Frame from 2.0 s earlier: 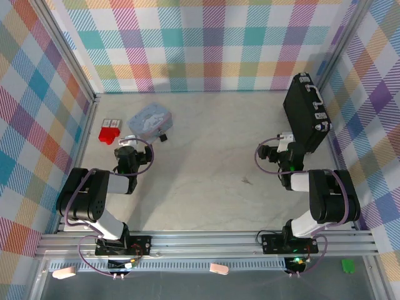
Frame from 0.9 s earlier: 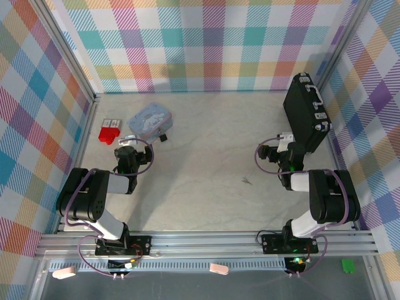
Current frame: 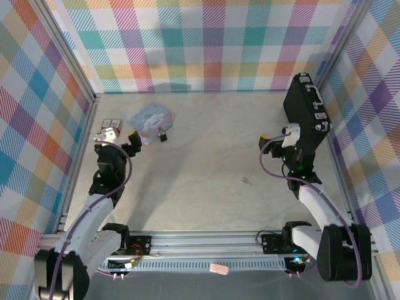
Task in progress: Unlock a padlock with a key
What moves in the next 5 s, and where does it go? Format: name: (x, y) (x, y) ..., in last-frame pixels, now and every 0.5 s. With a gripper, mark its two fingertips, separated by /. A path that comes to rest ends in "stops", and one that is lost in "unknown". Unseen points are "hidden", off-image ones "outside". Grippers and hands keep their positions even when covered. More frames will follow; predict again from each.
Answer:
robot's left gripper: (108, 136)/(132, 131) (94, 146)/(115, 131) (142, 151)/(163, 146) (147, 170)/(167, 165) (150, 170)/(169, 168) (151, 169)/(170, 168) (152, 169)/(170, 168) (151, 168)/(170, 167) stops
robot's right gripper: (266, 136)/(288, 133) (280, 124)/(299, 135) (261, 150)/(281, 158) (240, 175)/(262, 178) (240, 175)/(256, 178) (238, 176)/(250, 177) (242, 177)/(250, 178) (243, 178)/(249, 178) (244, 178)/(248, 178) (245, 177)/(250, 177) (246, 178)/(252, 178)

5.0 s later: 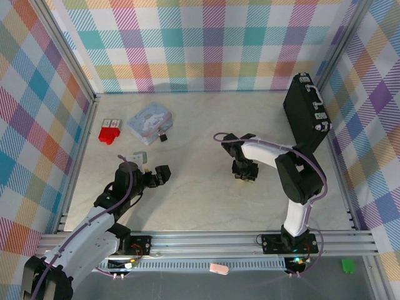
small metal keys: (247, 181) (248, 181) hidden (213, 144) (208, 139) (206, 137) (208, 139) (208, 140) (208, 141) (208, 139) (209, 134)
robot's left gripper: (148, 167)/(167, 166) (149, 167)/(168, 166) (152, 169)/(171, 168) (170, 159)/(186, 162) (192, 145)/(204, 155) (203, 135)/(210, 142) (209, 139)/(212, 143) (210, 139)/(212, 143) (210, 139)/(214, 146) (211, 138)/(213, 141) (211, 142)/(211, 142)
robot's right gripper: (246, 178)/(252, 178) (248, 178)/(250, 178) (242, 169)/(242, 169) (216, 141)/(216, 141) (208, 131)/(208, 131) (210, 131)/(210, 131) (210, 132)/(210, 132) (211, 134)/(211, 134) (210, 134)/(210, 134) (211, 135)/(211, 136) (212, 137)/(213, 138)

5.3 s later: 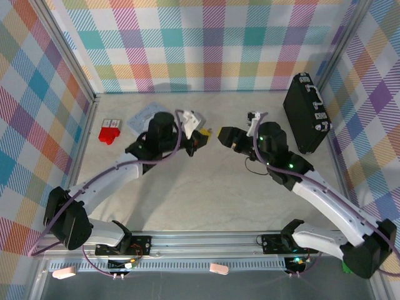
small metal keys: (209, 131) (200, 161) (200, 175) (201, 178) (201, 179) (201, 179) (207, 167) (212, 151) (208, 141) (205, 138) (204, 137)
robot's left gripper: (211, 134)/(211, 134) (196, 165)/(196, 166) (198, 178)/(198, 178) (198, 181)/(198, 181) (198, 182)/(198, 182) (198, 182)/(198, 182) (196, 167)/(197, 174) (193, 139)/(196, 144) (200, 132)/(201, 136) stops
robot's right gripper: (220, 130)/(230, 134) (219, 165)/(228, 155) (209, 176)/(211, 169) (206, 180)/(207, 174) (203, 179)/(203, 175) (203, 178)/(203, 177) (207, 167)/(207, 167) (220, 148)/(220, 148) (214, 140)/(214, 140) (212, 136)/(212, 136) (210, 136)/(210, 136)

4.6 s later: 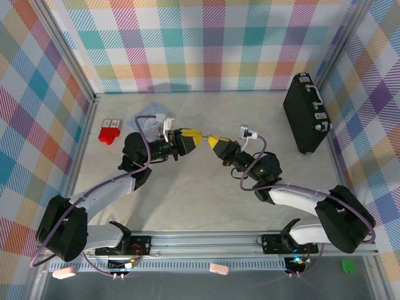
small metal keys: (205, 137) (204, 137) (203, 139) (198, 145) (197, 160) (197, 160) (197, 161) (198, 160) (198, 158) (199, 157) (206, 156)
robot's left gripper: (201, 133)/(201, 136) (202, 135)/(202, 136) (201, 138)/(201, 138) (195, 144)/(195, 144) (195, 157)/(195, 157) (195, 158)/(195, 158) (195, 159)/(195, 159) (196, 157)/(196, 158) (197, 156)/(197, 156) (196, 152)/(197, 153) (163, 129)/(173, 129)
robot's right gripper: (211, 136)/(211, 136) (210, 136)/(210, 136) (209, 141)/(214, 136) (207, 160)/(216, 145) (202, 166)/(206, 155) (198, 164)/(200, 157) (197, 162)/(198, 158) (197, 161)/(198, 158) (198, 160)/(199, 158) (200, 158)/(200, 158) (209, 158)/(209, 158)

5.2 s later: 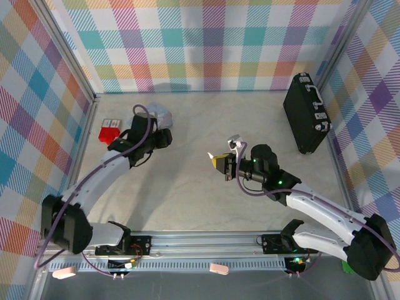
small metal keys: (211, 156) (216, 161) (217, 162) (219, 163) (218, 164) (218, 165) (218, 167) (211, 175) (206, 179) (207, 174) (206, 171)
black padlock: hidden hidden hidden hidden hidden hidden hidden (179, 151) (186, 156) (191, 160) (196, 161)
light blue tin box: (150, 123) (150, 123) (150, 122) (149, 122) (149, 121) (149, 121) (153, 123) (172, 131) (185, 138) (191, 142) (196, 145)
robot's left gripper: (157, 134)/(168, 133) (160, 136)/(171, 134) (158, 135)/(166, 132) (161, 132)/(166, 130) (161, 133)/(166, 129) (162, 129)/(164, 127) (163, 133)/(165, 132) (177, 144)/(178, 144) (187, 152)/(188, 151) (192, 156)/(193, 156) (197, 157)/(198, 157)
robot's right gripper: (214, 158)/(214, 158) (219, 163)/(219, 163) (222, 165)/(222, 165) (222, 166)/(222, 165) (222, 166)/(222, 166) (221, 167)/(221, 167) (221, 168)/(221, 168) (214, 176)/(214, 176) (210, 180)/(210, 180) (208, 175)/(209, 175) (208, 171)/(208, 171)

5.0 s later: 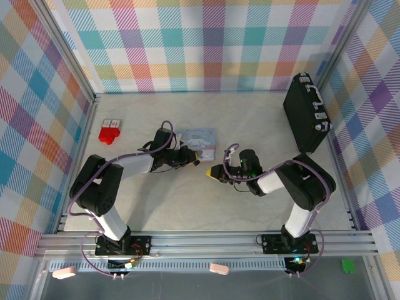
small metal keys: (206, 171) (206, 171) (205, 170) (204, 167) (206, 165) (206, 164) stops
black padlock: (196, 161) (198, 161) (198, 160) (199, 159) (200, 159) (201, 157) stops
robot's left gripper: (197, 158)/(198, 157) (199, 157)/(200, 156) (200, 157)/(201, 156) (201, 156)/(202, 155) (202, 155)/(203, 155) (202, 153)/(203, 152) stops
robot's right gripper: (208, 171)/(208, 172) (208, 172)/(208, 172) (207, 171)/(207, 171) (207, 167)/(207, 167) (209, 165)/(209, 165) (208, 165)/(208, 165) (208, 164)/(208, 164) stops

